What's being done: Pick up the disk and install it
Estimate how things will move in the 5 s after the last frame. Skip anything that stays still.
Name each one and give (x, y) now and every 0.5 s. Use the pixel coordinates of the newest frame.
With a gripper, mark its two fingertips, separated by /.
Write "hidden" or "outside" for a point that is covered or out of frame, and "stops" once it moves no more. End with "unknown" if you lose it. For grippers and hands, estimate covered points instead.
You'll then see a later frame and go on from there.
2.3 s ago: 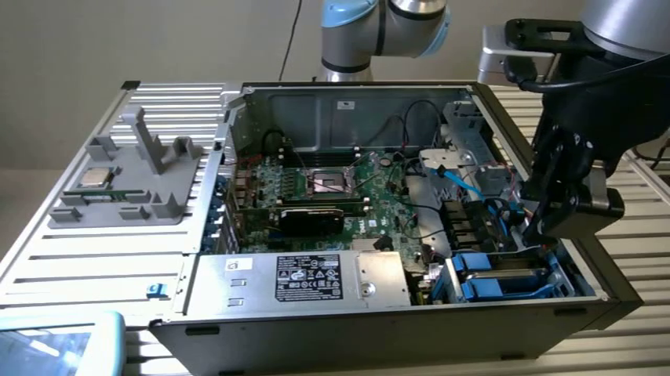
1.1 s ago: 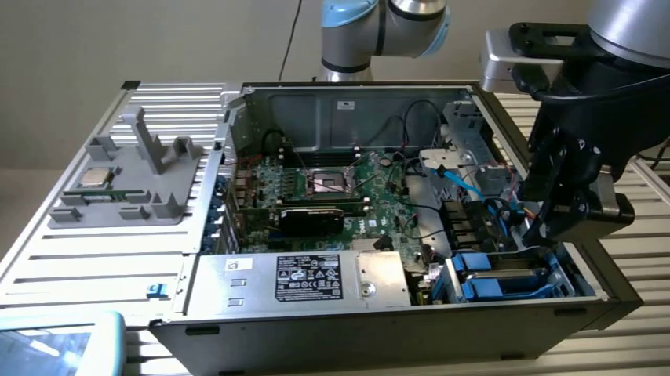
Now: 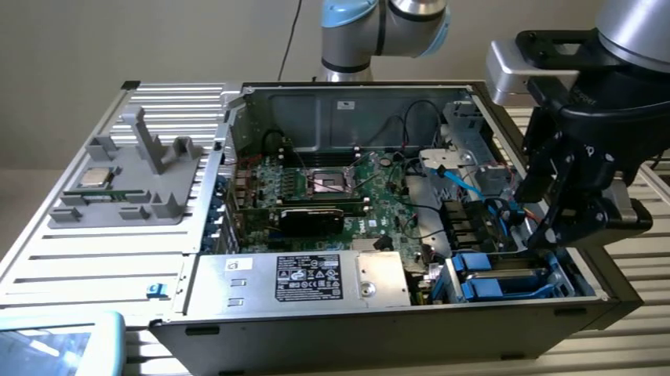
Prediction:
gripper: (526, 201)/(541, 242) (530, 204)/(545, 246) (533, 207)/(546, 250) (534, 206)/(548, 249) (535, 206)/(552, 249) (535, 207)/(554, 251) (531, 208)/(552, 251) (526, 207)/(546, 249) (528, 208)/(549, 252) (535, 213)/(557, 257) (538, 215)/(561, 260)

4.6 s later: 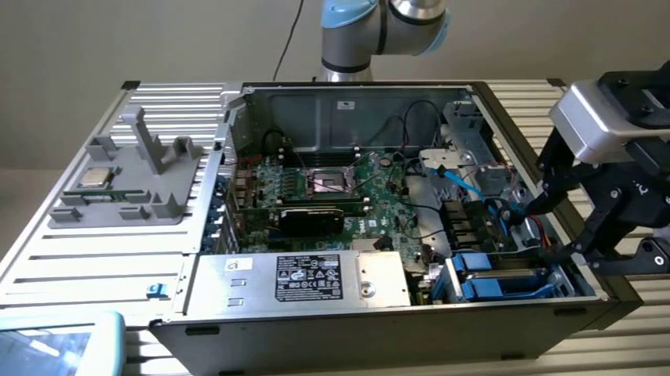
gripper: (536, 214)/(559, 258) (538, 216)/(561, 260) (535, 219)/(559, 264) (531, 222)/(555, 267) (534, 223)/(559, 268) (537, 222)/(563, 266) (537, 219)/(562, 263) (537, 220)/(561, 264) (537, 224)/(560, 269) stops

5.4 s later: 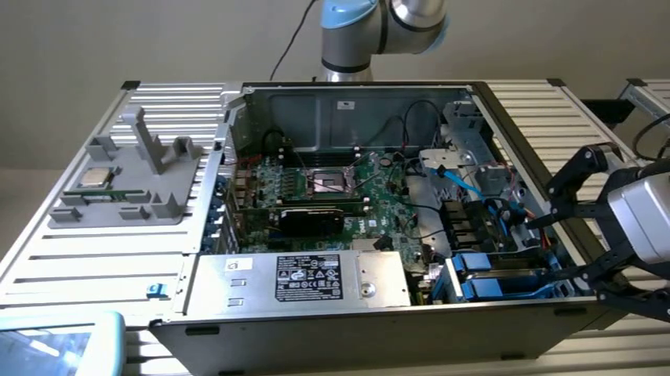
gripper: (536, 226)/(557, 272) (534, 227)/(553, 272) (530, 225)/(548, 270) (529, 227)/(546, 271) (528, 228)/(545, 268) (531, 237)/(540, 261) (530, 241)/(539, 265) stops

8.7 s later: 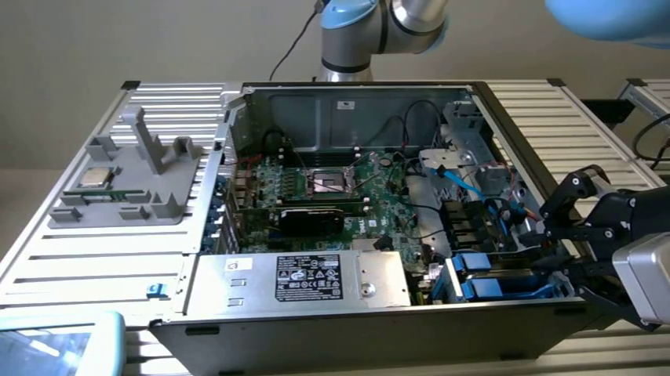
gripper: (528, 238)/(539, 260) (528, 238)/(539, 260) (527, 237)/(538, 260) (526, 235)/(537, 257) (525, 233)/(536, 255) (526, 233)/(537, 254) (526, 231)/(537, 253) (527, 232)/(536, 252) (530, 240)/(533, 245) stops

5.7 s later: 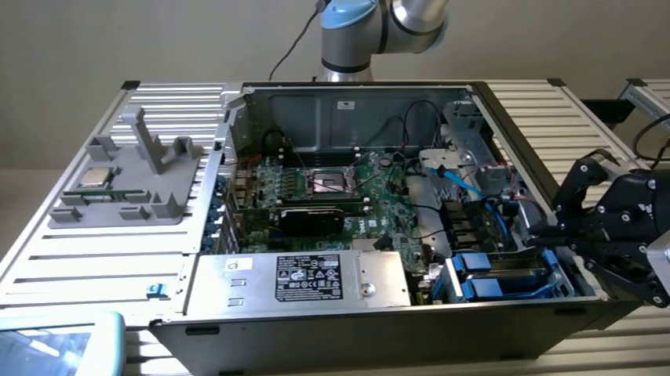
gripper: (538, 230)/(541, 236) (541, 230)/(545, 236) (544, 229)/(548, 235) (546, 228)/(550, 233) (547, 230)/(551, 235) (548, 229)/(552, 234) (552, 230)/(556, 235) (553, 231)/(557, 237) (555, 235)/(559, 240) (557, 232)/(562, 237) (559, 232)/(564, 237)

